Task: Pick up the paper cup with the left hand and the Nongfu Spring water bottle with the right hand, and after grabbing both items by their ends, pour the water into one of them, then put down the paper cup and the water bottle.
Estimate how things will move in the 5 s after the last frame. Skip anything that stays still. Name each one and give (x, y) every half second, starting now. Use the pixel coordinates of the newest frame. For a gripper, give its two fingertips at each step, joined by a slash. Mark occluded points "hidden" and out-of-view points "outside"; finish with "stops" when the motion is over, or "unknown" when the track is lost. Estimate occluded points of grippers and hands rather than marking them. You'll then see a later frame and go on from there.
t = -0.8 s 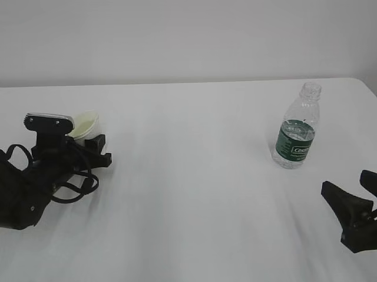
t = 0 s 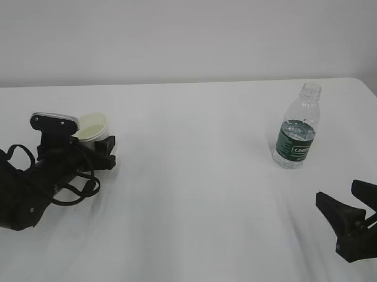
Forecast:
robot's left gripper: (89, 137)/(113, 140) (88, 138)/(113, 142) (77, 149)/(104, 153) (71, 146)/(99, 152) (50, 147)/(81, 153) (46, 120)/(76, 126) (27, 89)/(58, 94) (12, 46)/(45, 48) outside/(16, 32) outside outside
robot's right gripper: (320, 199)/(350, 188) (320, 199)/(350, 188) (325, 196)/(356, 187) (325, 196)/(356, 187) (326, 191)/(357, 183) (315, 142)/(347, 135) (316, 131)/(348, 124) (329, 100)/(364, 93) (351, 80)/outside (373, 71)/outside outside

